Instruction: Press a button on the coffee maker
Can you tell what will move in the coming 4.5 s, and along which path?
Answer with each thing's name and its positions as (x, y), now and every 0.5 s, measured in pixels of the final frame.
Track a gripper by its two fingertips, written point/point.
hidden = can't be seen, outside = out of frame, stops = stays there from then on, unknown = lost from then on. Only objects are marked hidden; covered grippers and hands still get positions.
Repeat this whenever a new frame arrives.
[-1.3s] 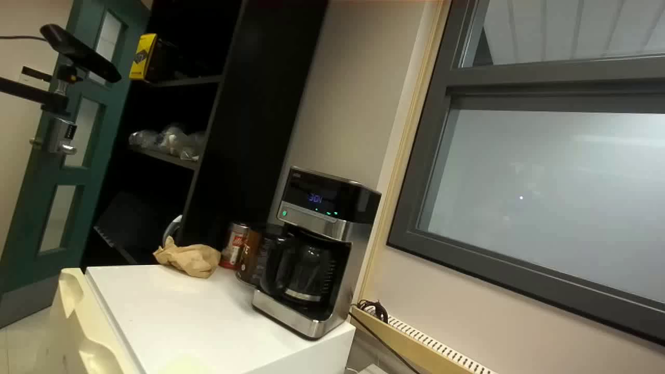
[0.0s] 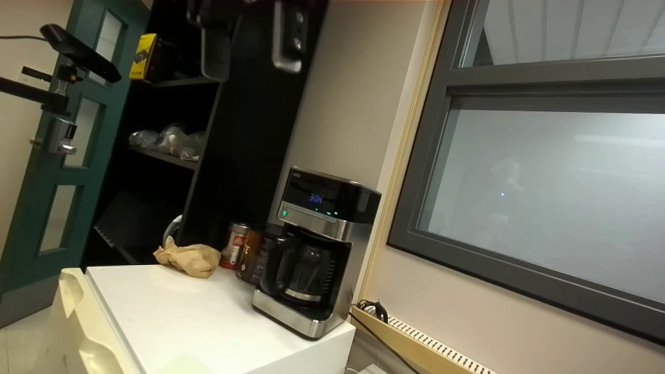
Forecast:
gripper: (285, 70)/(219, 80) (328, 158)/(297, 156) (334, 189)/(333, 189) (333, 209)/(333, 209) (333, 215)/(332, 215) (333, 223)/(333, 223) (336, 225)/(336, 225) (333, 226)/(332, 226) (332, 225)/(332, 225) (328, 230)/(328, 230)

